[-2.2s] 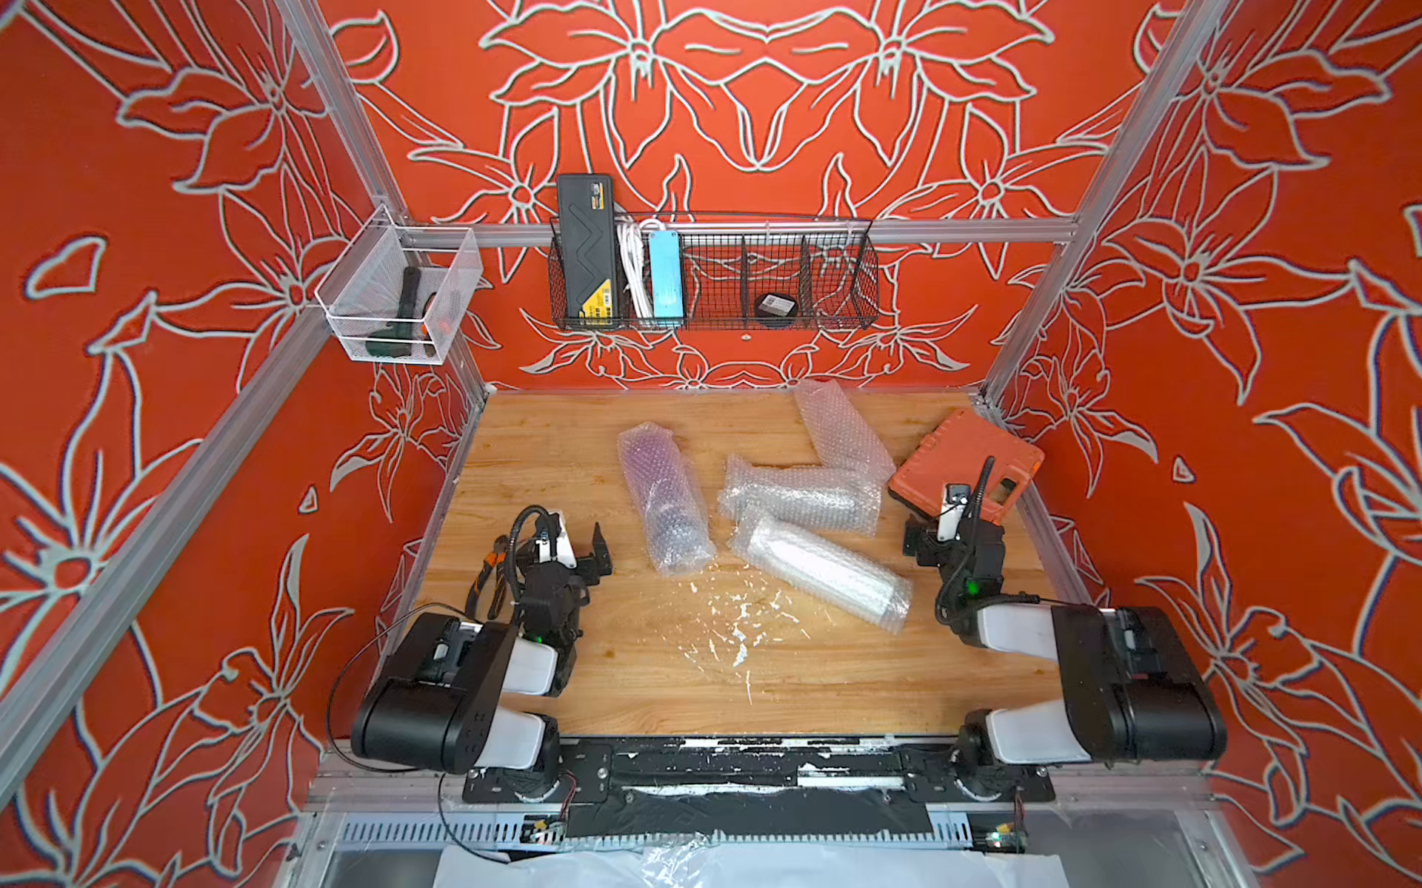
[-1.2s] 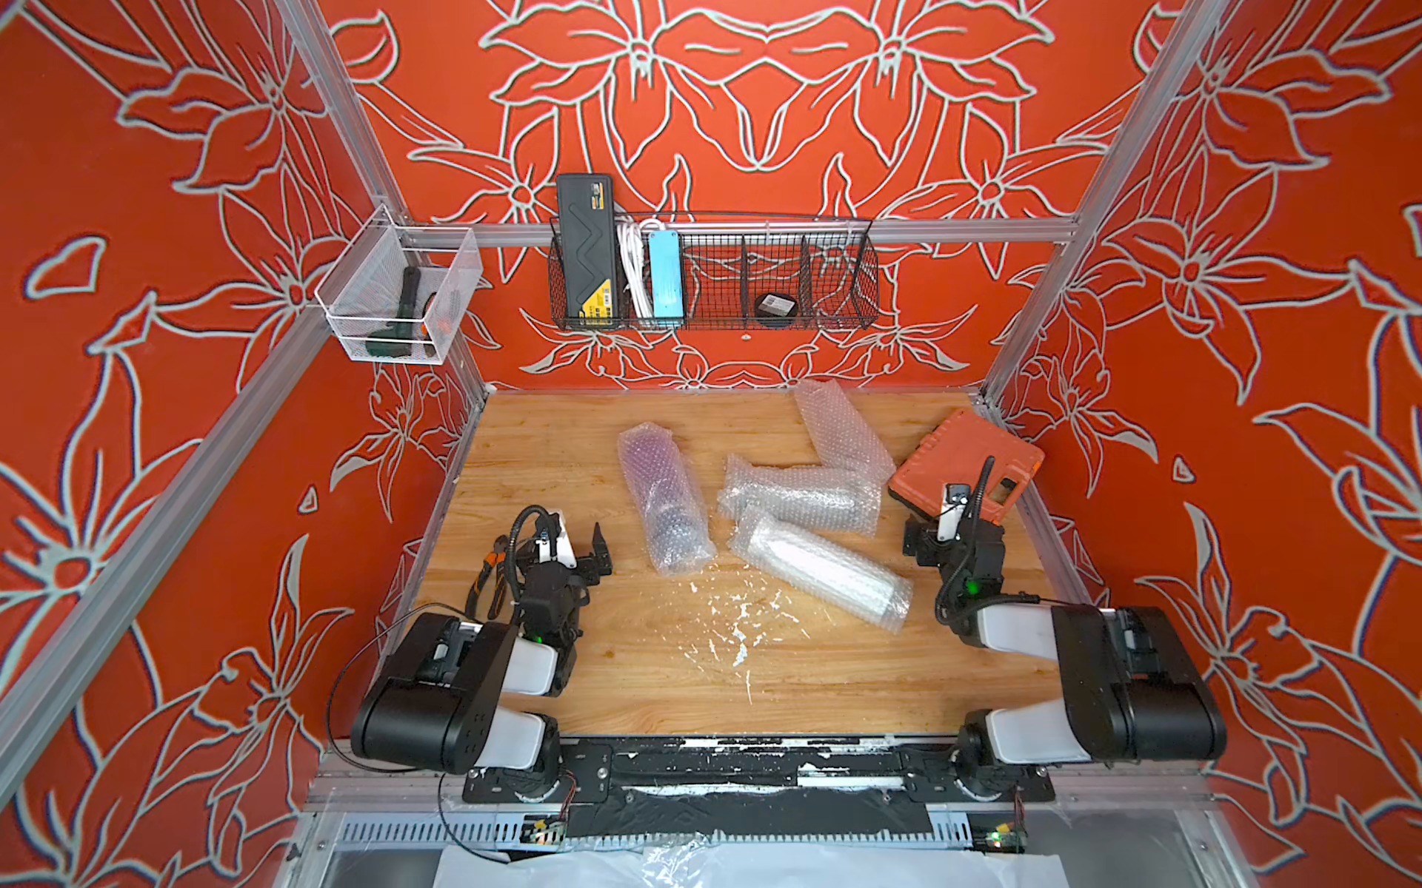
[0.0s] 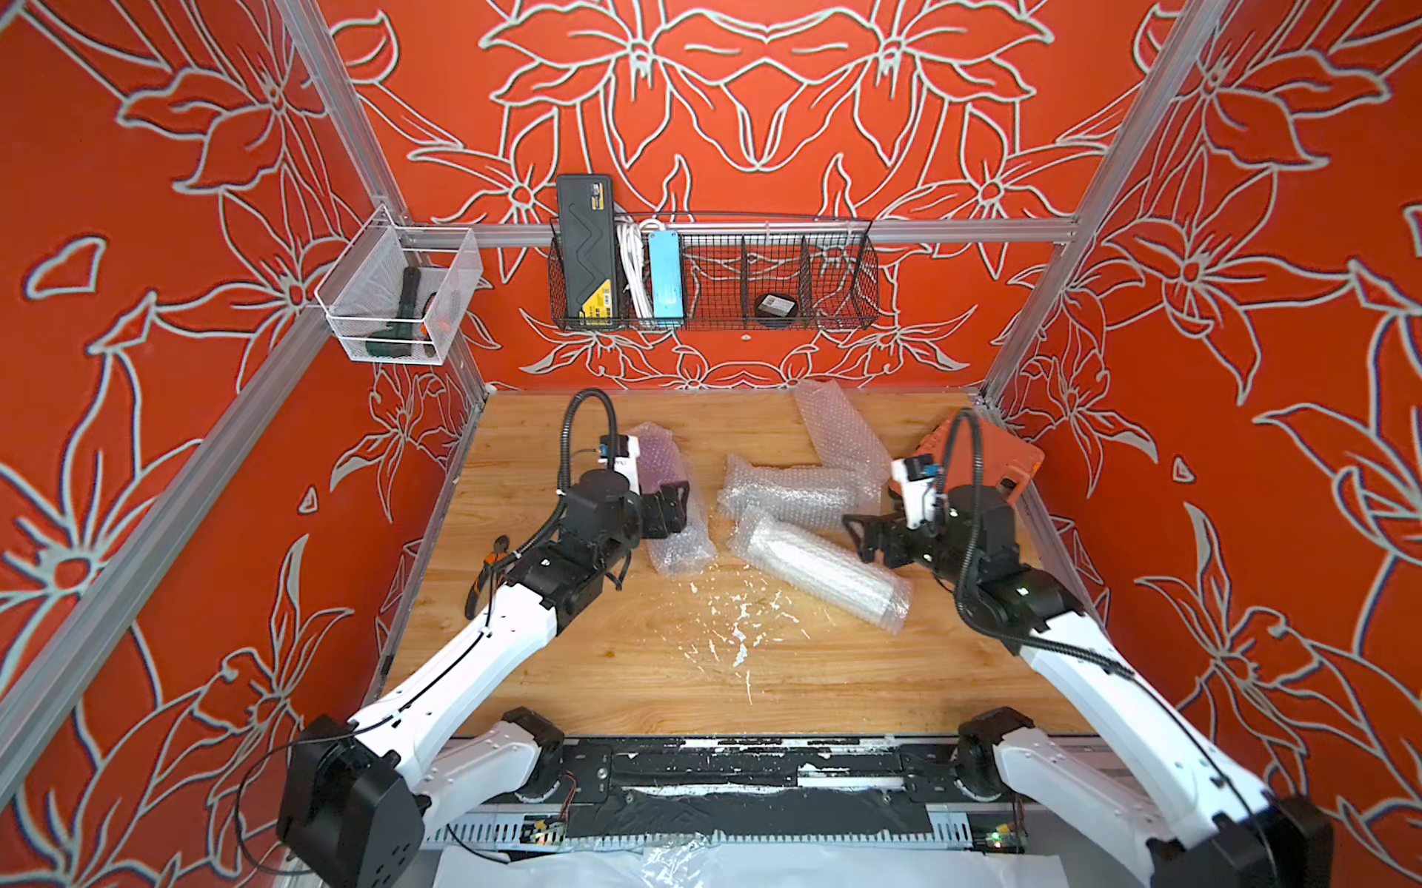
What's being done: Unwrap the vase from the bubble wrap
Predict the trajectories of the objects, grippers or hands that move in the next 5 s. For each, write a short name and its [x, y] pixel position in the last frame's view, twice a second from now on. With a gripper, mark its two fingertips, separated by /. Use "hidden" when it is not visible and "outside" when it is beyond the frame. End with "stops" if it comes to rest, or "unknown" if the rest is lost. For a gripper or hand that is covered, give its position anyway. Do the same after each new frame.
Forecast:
purple and blue glass vase: [664, 495] [664, 495] [668, 500] [668, 518] [664, 548] [664, 556] [664, 557] [665, 558] [675, 562] [693, 566] [703, 568]
clear bubble wrap sheet: [664, 497] [664, 497] [668, 503] [668, 521] [664, 551] [664, 560] [664, 562] [665, 562] [680, 568] [705, 575] [717, 578]
left gripper: [687, 484]/[684, 524] [696, 534]/[694, 562] [687, 551]/[688, 573] [670, 576]/[672, 593] [666, 607]/[659, 624] [670, 616]/[661, 630] [671, 617]/[662, 630] [672, 618]/[663, 631] [674, 619]/[666, 633] [679, 609]/[672, 626] [696, 559]/[691, 579]
right gripper: [844, 517]/[867, 557] [798, 551]/[826, 583] [793, 559]/[823, 591] [788, 574]/[821, 607] [732, 634]/[769, 662] [707, 626]/[745, 651] [704, 624]/[731, 640] [707, 624]/[721, 633] [731, 616]/[744, 625] [764, 606]/[776, 619] [749, 573]/[770, 594]

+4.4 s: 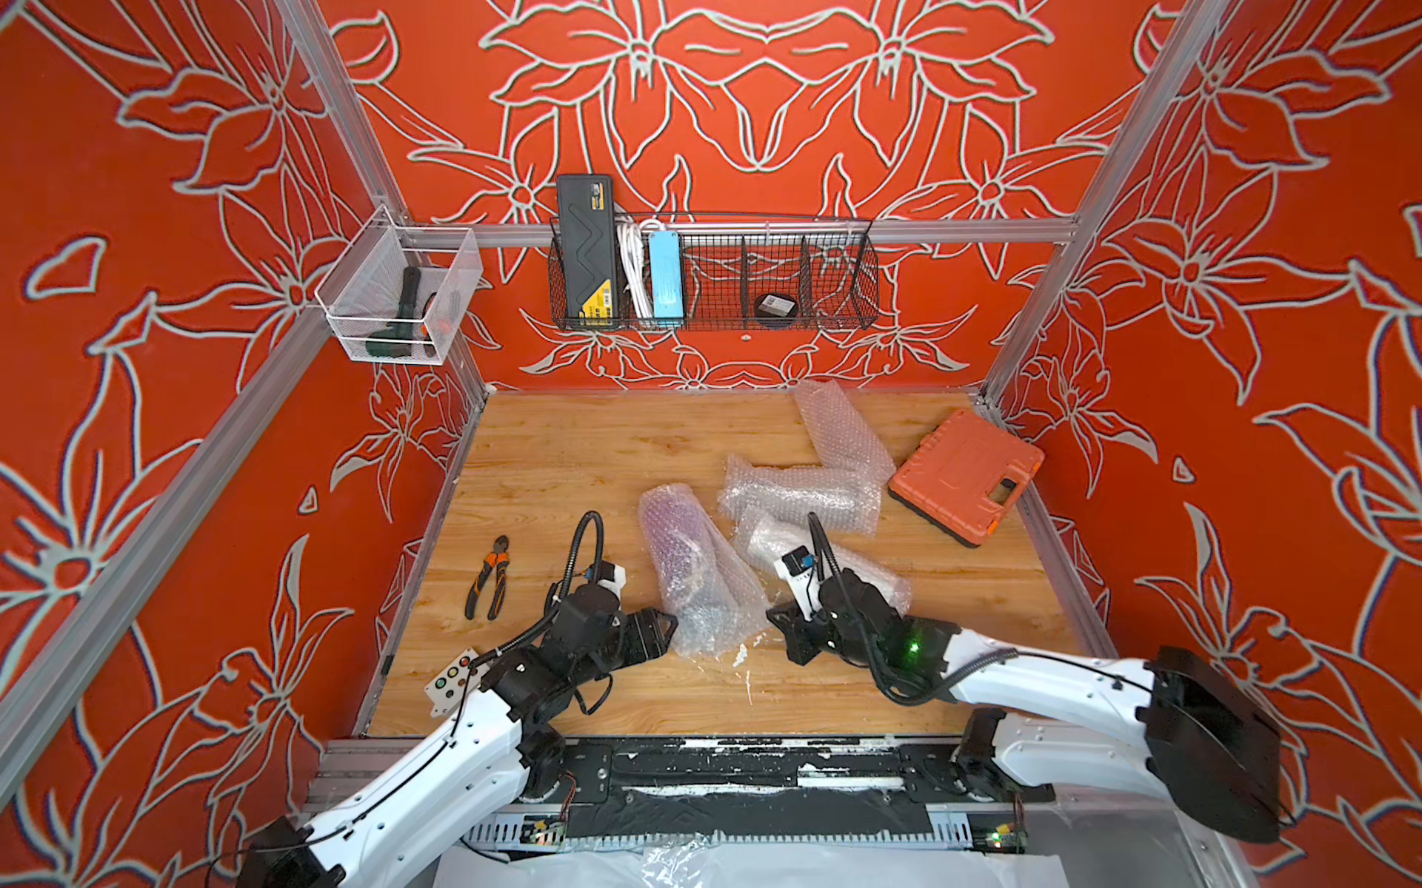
clear bubble wrap sheet: [702, 575] [715, 577] [723, 579] [716, 579] [710, 579] [707, 580] [705, 585] [709, 591] [718, 591] stops
left gripper: [675, 619]/[669, 635] [693, 569]/[687, 588] [705, 533]/[700, 554] [695, 555]/[690, 572] [687, 564]/[683, 577] [677, 563]/[673, 577] [658, 564]/[656, 579] [645, 570]/[645, 586] [635, 575]/[635, 591] [718, 539]/[704, 579] [740, 668]/[709, 630]
right gripper: [767, 613]/[778, 624] [752, 579]/[772, 599] [739, 550]/[766, 576] [737, 536]/[762, 559] [720, 525]/[739, 545] [716, 528]/[729, 542] [734, 531]/[745, 545] [754, 540]/[765, 553] [769, 542]/[780, 555] [789, 531]/[815, 562] [809, 591]/[851, 630]

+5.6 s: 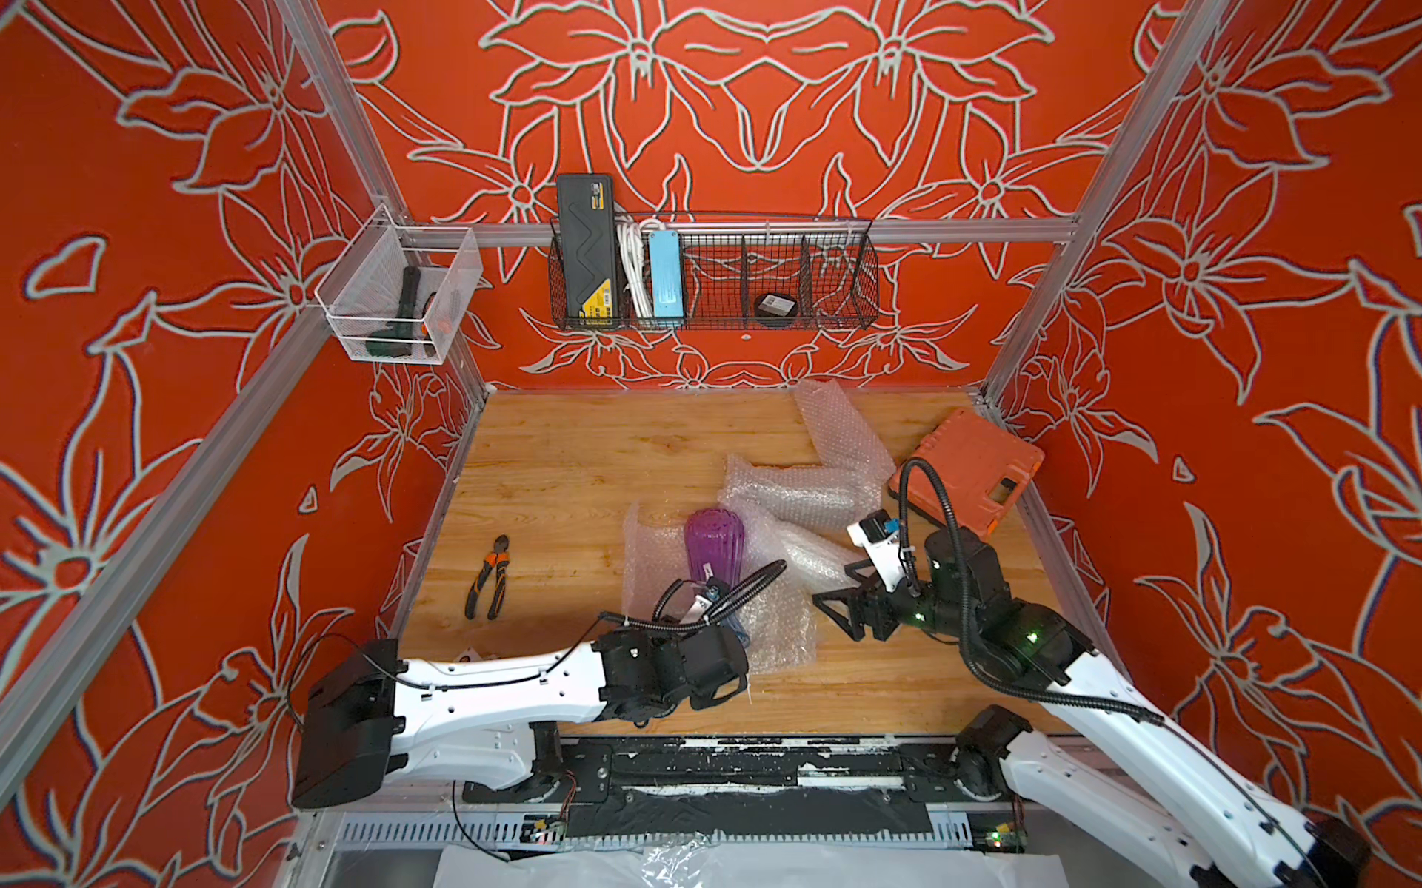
clear bubble wrap sheet: [720, 591] [715, 591] [712, 594] [729, 619] [741, 635] [743, 635] [744, 635] [749, 633] [759, 641] stops
left gripper: [747, 644]/[700, 613] [742, 626]/[704, 608] [740, 617]/[704, 606] [741, 618]/[706, 596] [743, 615]/[708, 587] [744, 610]/[709, 581] [743, 608]/[707, 579] [744, 610]/[708, 579] [751, 602]/[699, 571] [748, 611]/[686, 575] [743, 624]/[677, 583]
right gripper: [813, 597]/[858, 639] [813, 597]/[858, 639] [817, 601]/[861, 644] [815, 603]/[863, 647] [797, 605]/[847, 643] [775, 609]/[806, 607] [768, 598]/[782, 586] [775, 591]/[785, 584] [781, 582]/[790, 576] [776, 570]/[785, 564] [768, 558]/[777, 551]

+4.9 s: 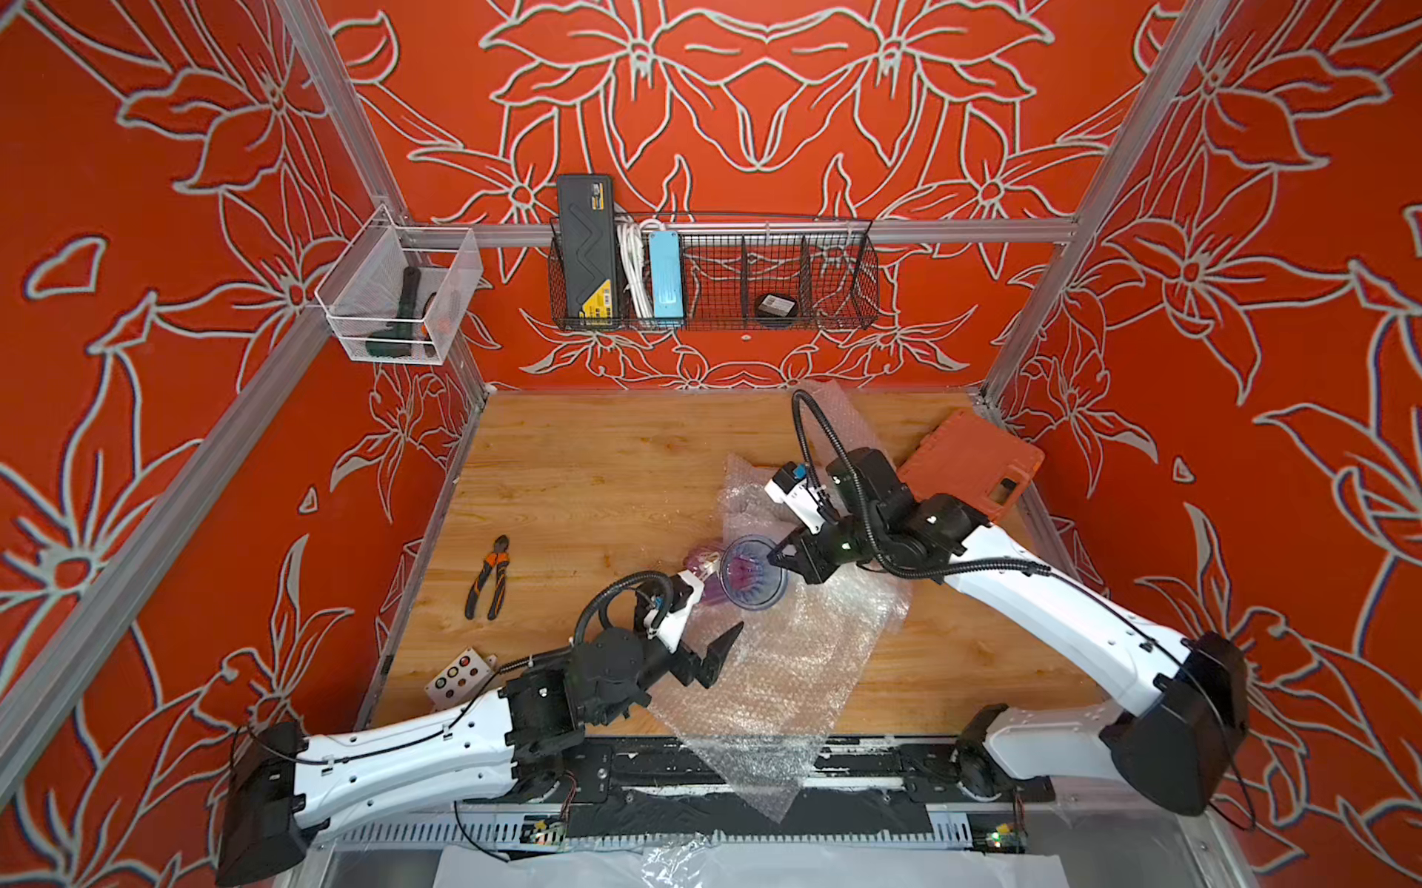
purple and blue glass vase: [733, 575] [731, 571] [731, 571] [731, 570] [735, 566] [735, 563] [726, 556] [705, 533] [695, 492] [664, 444] [658, 417]
left gripper: [742, 624]/[675, 584] [746, 625]/[685, 576] [745, 618]/[688, 569] [760, 601]/[709, 546] [756, 592]/[712, 548] [750, 588]/[712, 548] [739, 581]/[701, 546] [716, 556]/[676, 529] [709, 508]/[669, 489] [681, 444]/[644, 435] [675, 413]/[638, 407]
right gripper: [769, 559]/[778, 553] [764, 550]/[773, 544] [760, 546]/[771, 542] [760, 546]/[771, 541] [761, 538]/[770, 532] [753, 528]/[777, 535] [755, 521]/[795, 544] [783, 522]/[827, 555] [795, 533]/[842, 573] [793, 533]/[837, 574] [785, 529]/[825, 567]

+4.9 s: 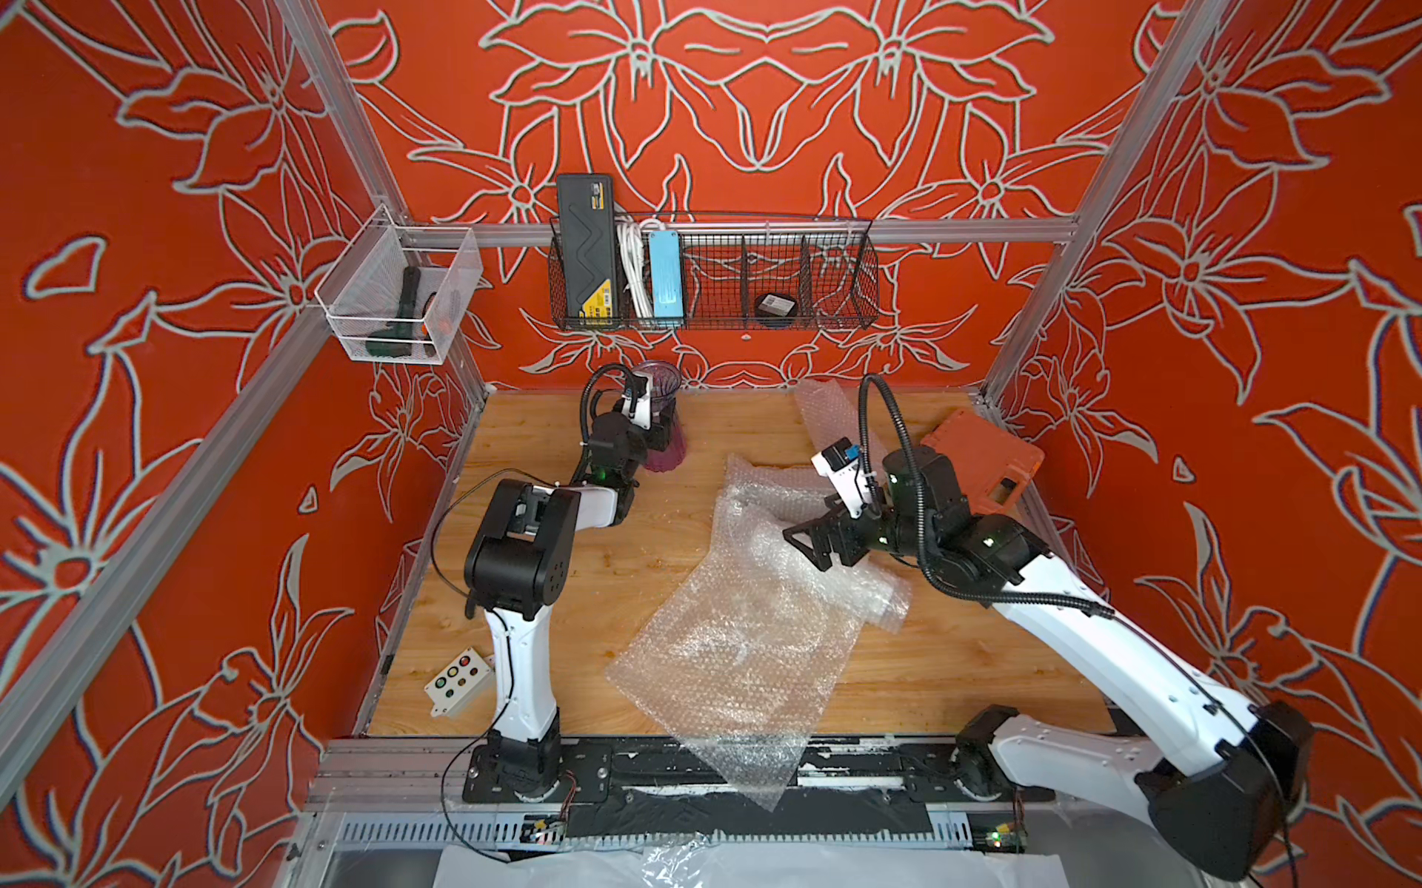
clear bubble wrap sheet: [740, 637] [740, 637] [740, 637] [740, 637] [740, 637] [740, 637] [740, 637] [740, 637] [741, 632] [693, 588] [609, 555]
left gripper: [673, 415]/[638, 408] [679, 410]/[635, 405] [678, 429]/[627, 421] [678, 452]/[620, 443] [674, 475]/[625, 478] [676, 557]/[658, 587] [677, 649]/[659, 625] [667, 678]/[647, 647] [654, 674]/[645, 657] [648, 542]/[641, 529] [558, 506]/[549, 500]
right gripper: [784, 531]/[824, 568] [789, 523]/[830, 562] [804, 521]/[847, 565] [824, 521]/[868, 570] [832, 529]/[873, 579] [835, 547]/[871, 592] [832, 556]/[868, 602] [817, 559]/[858, 602] [816, 557]/[858, 602] [820, 556]/[863, 602] [836, 551]/[883, 606]

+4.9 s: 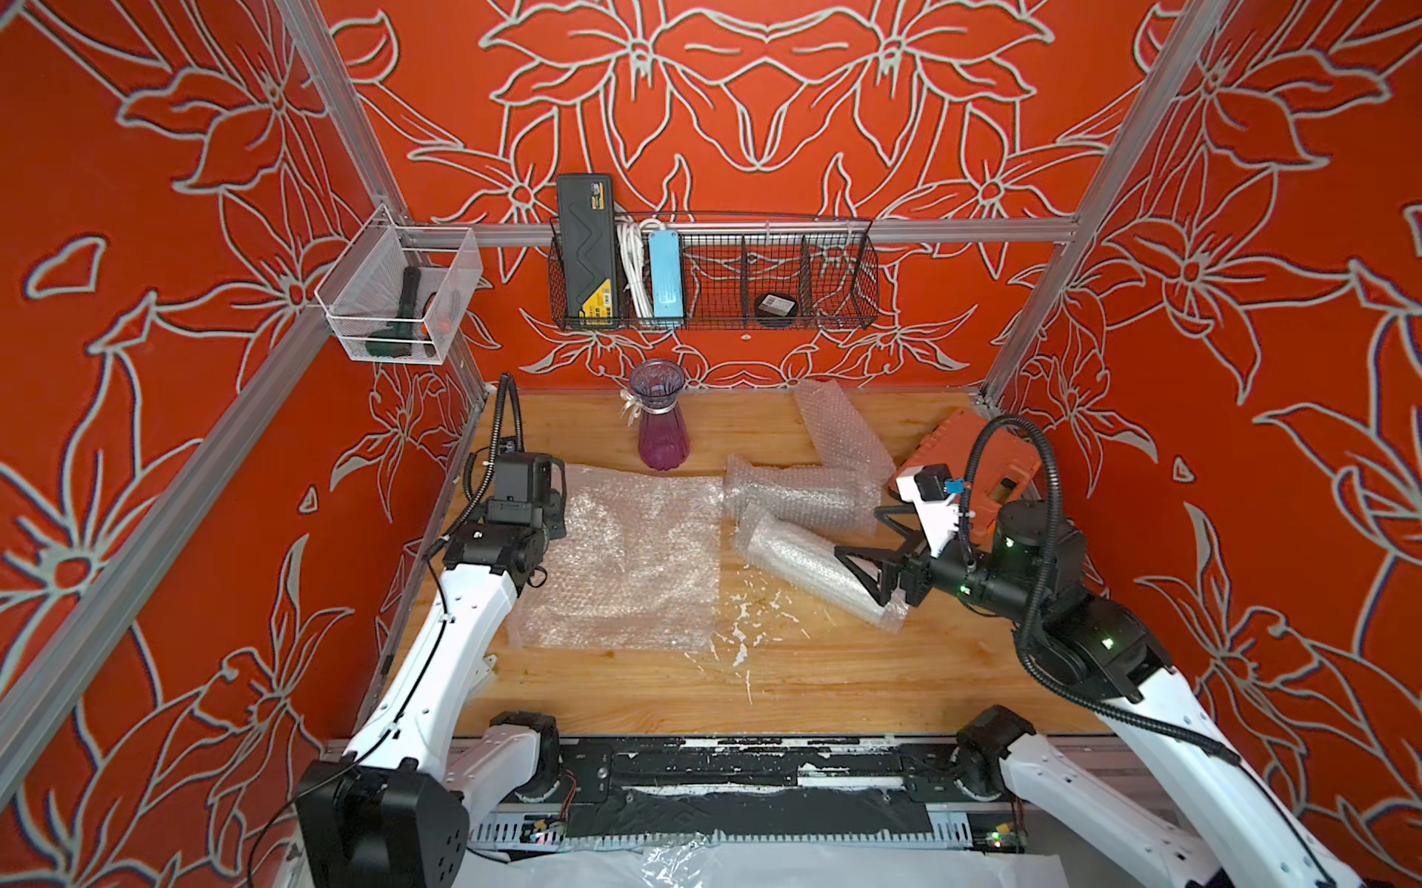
clear bubble wrap sheet: [618, 557] [555, 544] [539, 546] [531, 544] stops
white bubble-wrapped bundle: [824, 568] [824, 568] [824, 568] [824, 568] [824, 568] [815, 576] [795, 590] [780, 594] [766, 598] stops
left gripper: [560, 513]/[551, 506] [549, 462]/[536, 460] [561, 461]/[488, 457] [651, 507]/[597, 520] [740, 552]/[706, 584] [745, 574]/[710, 606] [744, 595]/[711, 627] [756, 610]/[725, 642] [768, 624]/[738, 657] [777, 650]/[748, 682] [784, 657]/[755, 688]
right gripper: [835, 548]/[882, 604] [838, 568]/[886, 619] [840, 578]/[889, 628] [840, 568]/[875, 606] [840, 558]/[861, 585] [818, 581]/[841, 605] [794, 610]/[820, 633] [798, 628]/[827, 654] [801, 646]/[834, 676] [800, 659]/[831, 687] [787, 659]/[818, 684]

